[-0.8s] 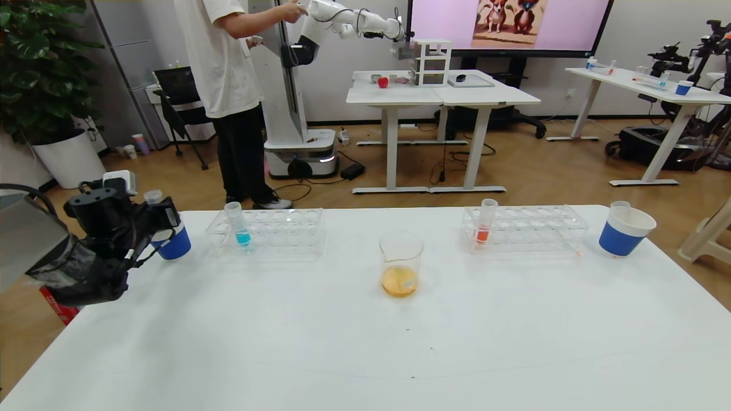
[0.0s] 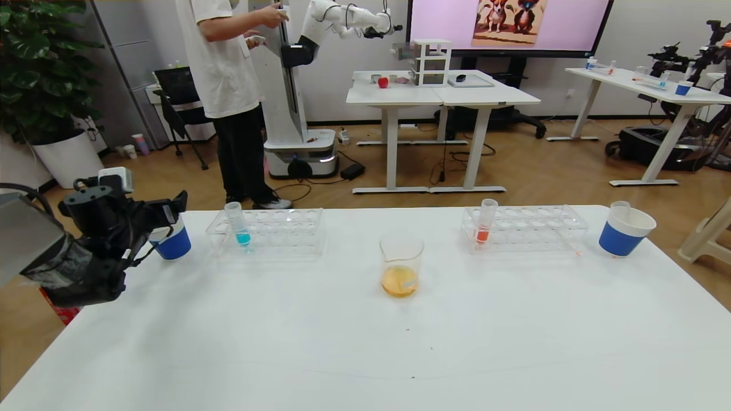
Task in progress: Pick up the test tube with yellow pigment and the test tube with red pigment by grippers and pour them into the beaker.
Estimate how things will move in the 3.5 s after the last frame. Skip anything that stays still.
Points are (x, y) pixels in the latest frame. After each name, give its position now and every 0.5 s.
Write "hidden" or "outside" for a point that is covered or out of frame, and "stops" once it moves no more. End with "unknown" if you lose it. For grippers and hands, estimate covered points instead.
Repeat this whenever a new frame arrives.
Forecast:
robot's left gripper: (159, 198) (211, 163) (233, 140) (198, 90) (31, 87) outside outside outside

